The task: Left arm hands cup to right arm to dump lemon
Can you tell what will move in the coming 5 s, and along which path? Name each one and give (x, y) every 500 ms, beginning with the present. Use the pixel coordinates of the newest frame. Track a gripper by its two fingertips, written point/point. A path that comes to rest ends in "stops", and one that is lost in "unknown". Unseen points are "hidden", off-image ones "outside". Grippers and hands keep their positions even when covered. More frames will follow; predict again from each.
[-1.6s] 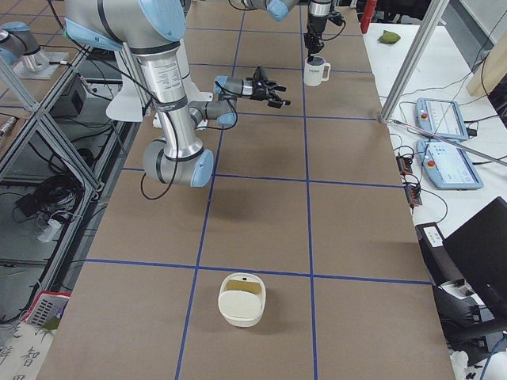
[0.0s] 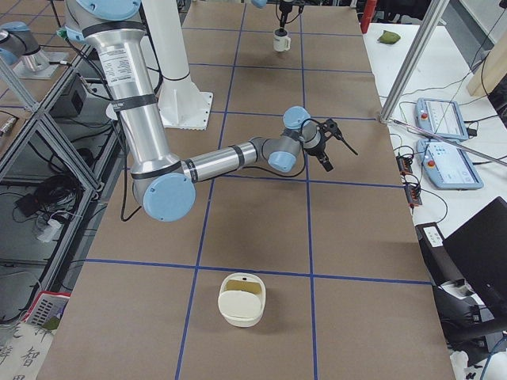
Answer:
robot's left gripper: (282, 36)/(282, 37) (279, 38)/(279, 38) (278, 38)/(278, 39) (284, 29)/(282, 35) (291, 11)/(289, 18) outside/(292, 7) outside/(289, 5) outside/(288, 4) outside/(287, 1) stops
robot's right gripper: (320, 153)/(330, 169) (319, 175)/(329, 193) (313, 183)/(323, 203) (309, 192)/(317, 214) (300, 205)/(306, 228) (284, 223)/(293, 247) (266, 232)/(272, 259) (266, 233)/(272, 260) (269, 232)/(272, 259) (272, 229)/(273, 256) (272, 228)/(273, 255)

